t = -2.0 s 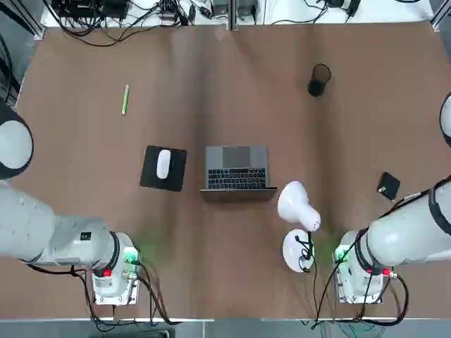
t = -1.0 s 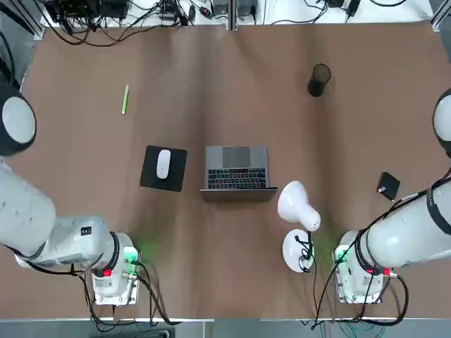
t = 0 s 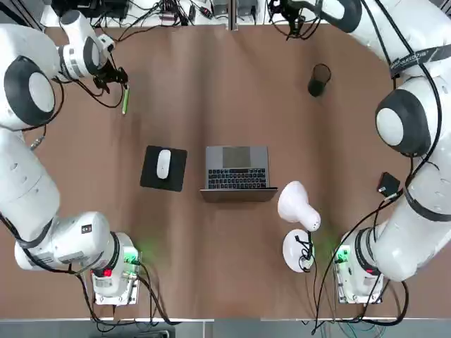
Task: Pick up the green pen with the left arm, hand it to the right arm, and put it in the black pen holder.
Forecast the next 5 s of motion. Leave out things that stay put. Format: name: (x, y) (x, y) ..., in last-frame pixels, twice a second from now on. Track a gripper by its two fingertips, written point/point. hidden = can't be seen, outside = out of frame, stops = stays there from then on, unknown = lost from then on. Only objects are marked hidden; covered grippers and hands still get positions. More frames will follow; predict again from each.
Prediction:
green pen: (125, 99) (125, 99) (125, 99) (125, 99) (125, 99) (131, 80) (153, 59) (182, 52) (207, 54) (225, 58) (228, 59)
left gripper: (109, 93)/(127, 88) (112, 101)/(130, 96) (116, 108)/(132, 103) (119, 111)/(131, 107) (123, 109)/(129, 107) (129, 92)/(133, 90) (150, 70)/(154, 67) (178, 62)/(182, 59) (202, 63)/(206, 60) (219, 68)/(223, 64) (221, 68)/(225, 64)
right gripper: (286, 40)/(270, 22) (281, 41)/(266, 21) (276, 43)/(262, 20) (273, 44)/(259, 21) (273, 44)/(259, 21) (274, 44)/(260, 21) (273, 44)/(259, 21) (267, 44)/(254, 20) (255, 44)/(244, 19) (239, 49)/(232, 24) (239, 50)/(233, 27)

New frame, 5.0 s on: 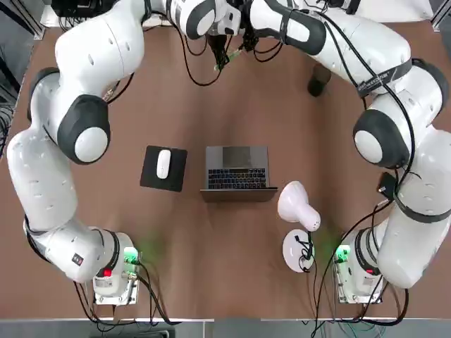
green pen: (228, 59) (228, 61) (228, 59) (228, 59) (228, 56) (228, 55) (229, 55) (246, 48) (263, 42) (280, 35) (294, 37)
left gripper: (221, 68)/(225, 64) (222, 66)/(225, 62) (222, 65)/(225, 61) (222, 65)/(225, 61) (222, 62)/(225, 58) (223, 61)/(226, 58) (223, 62)/(226, 58) (214, 60)/(219, 54) (206, 58)/(212, 50) (198, 56)/(204, 46) outside
right gripper: (239, 50)/(233, 27) (240, 55)/(235, 30) (248, 49)/(241, 27) (251, 58)/(240, 34) (246, 66)/(235, 42) (241, 68)/(232, 48) (237, 63)/(233, 51) (250, 51)/(249, 42) (264, 39)/(264, 32) (278, 27)/(279, 23) (290, 30)/(292, 26)

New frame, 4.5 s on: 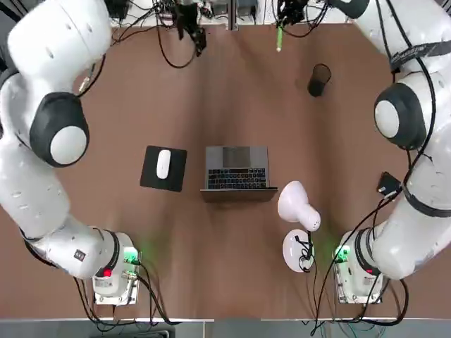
green pen: (280, 35) (294, 37) (308, 39) (317, 44) (319, 54) (317, 61) (319, 77) stops
right gripper: (278, 27)/(279, 23) (290, 30)/(292, 26) (303, 33)/(305, 29) (311, 39)/(313, 35) (313, 50)/(314, 46) (312, 57)/(313, 53) (312, 56)/(314, 47) (315, 41)/(316, 36) outside outside outside

